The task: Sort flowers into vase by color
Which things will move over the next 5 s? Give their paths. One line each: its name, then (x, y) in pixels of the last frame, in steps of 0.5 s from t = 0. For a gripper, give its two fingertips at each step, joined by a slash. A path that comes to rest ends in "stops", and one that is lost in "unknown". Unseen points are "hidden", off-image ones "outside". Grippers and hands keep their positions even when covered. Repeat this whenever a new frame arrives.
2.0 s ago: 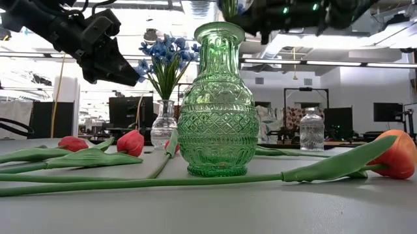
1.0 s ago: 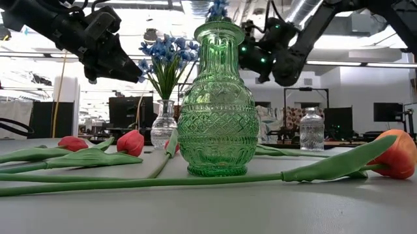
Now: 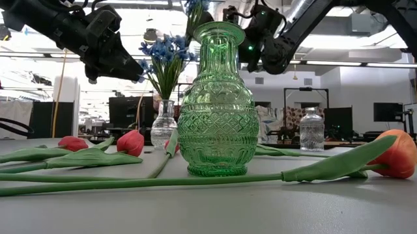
blue flower sprig: (190, 34) (183, 41) (176, 49) (170, 57) (168, 65) (172, 73) stops
robot's right gripper: (189, 29)/(189, 30) (178, 40)/(179, 40) (176, 43)/(177, 44) (170, 62)/(171, 62) (168, 67)/(170, 68) (168, 78)/(174, 83) (196, 79)/(201, 83) (240, 87)/(243, 92) (275, 123)/(274, 126) (284, 160)/(283, 158) (283, 159)/(283, 158)

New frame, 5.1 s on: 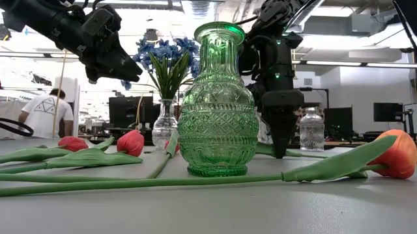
orange tulip: (274, 151) (286, 112) (296, 71) (299, 42) (294, 49) (292, 56) (293, 58) (295, 60) (301, 65) (308, 70) (310, 72)
small clear glass bottle vase: (312, 131) (312, 131) (312, 131) (312, 131) (312, 131) (314, 131) (318, 131) (319, 131) (327, 131) (339, 131) (339, 131)
robot's right gripper: (282, 155)/(282, 155) (278, 114)/(278, 114) (286, 66)/(287, 66) (294, 30)/(295, 30) (286, 44)/(287, 44) (285, 46)/(286, 46) (288, 52)/(289, 52) (289, 52)/(290, 52) (298, 63)/(299, 63) (300, 66)/(302, 65) (303, 68)/(306, 68)

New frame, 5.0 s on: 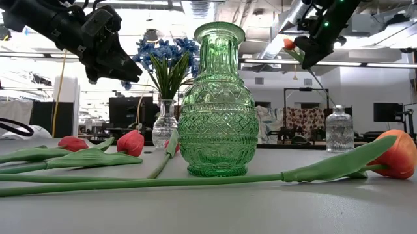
orange tulip: (310, 72) (317, 77) (320, 80) (323, 83) (325, 84) (325, 84) (325, 84) (325, 84) (325, 84) (325, 84) hidden
robot's right gripper: (303, 68)/(306, 68) (311, 75)/(317, 73) (331, 84)/(337, 81) (352, 87)/(357, 86) (344, 72)/(348, 76) (320, 4)/(316, 24) (316, 15)/(299, 39) (336, 104)/(310, 115) (337, 141)/(317, 143) (338, 146)/(322, 147) (339, 183)/(322, 179)

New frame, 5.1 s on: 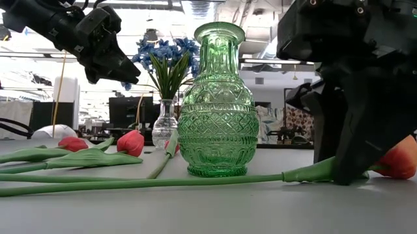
orange tulip: (262, 173) (277, 169) (306, 148) (316, 79) (294, 27) (249, 0) (185, 0) (163, 0) (160, 0) (156, 0) (148, 0)
robot's left gripper: (137, 81)/(139, 74) (137, 81)/(139, 74) (138, 79)/(140, 73) (146, 64)/(147, 54) outside outside outside outside outside outside outside
robot's right gripper: (341, 184)/(324, 180) (335, 182)/(332, 181) (390, 136)/(384, 136) (390, 56)/(385, 58) (352, 24)/(348, 27) (273, 13)/(271, 13) outside outside outside stops

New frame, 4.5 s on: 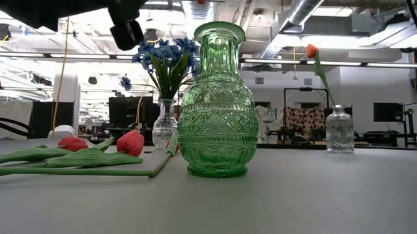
orange tulip: (156, 0) (148, 0) (139, 0) (130, 0) (147, 23) (155, 28) (158, 16) (158, 16) (158, 17) (160, 18) (164, 19)
robot's left gripper: outside outside outside outside (166, 16)/(166, 15) (170, 23)/(170, 23) (172, 5)/(172, 5) (172, 5)/(172, 4) (172, 7)/(172, 6) (172, 7)/(172, 7) (172, 11)/(171, 1)
robot's right gripper: outside outside outside outside outside outside (228, 6)/(231, 14) outside/(191, 0) outside (168, 0)/(169, 1) outside

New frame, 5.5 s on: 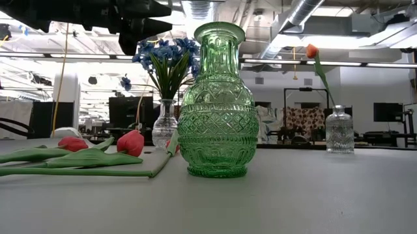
orange tulip: hidden hidden (329, 20) (333, 36) (333, 44) (334, 55) (332, 74) (332, 79) stops
robot's left gripper: (171, 25)/(171, 13) (171, 26)/(170, 14) (171, 25)/(171, 13) (171, 25)/(171, 13) (171, 25)/(171, 13) (171, 25)/(171, 13) (171, 25)/(171, 13) (171, 26)/(171, 13) (165, 44)/(161, 30) (114, 100)/(107, 88) (68, 101)/(58, 82)
robot's right gripper: outside (297, 3)/(298, 3) (326, 7)/(327, 6) (328, 25)/(330, 24) (328, 31)/(329, 31) (327, 42)/(331, 41) (325, 59)/(337, 57) (324, 47)/(334, 49) (327, 32)/(337, 41) (317, 30)/(325, 41) (300, 52)/(309, 61)

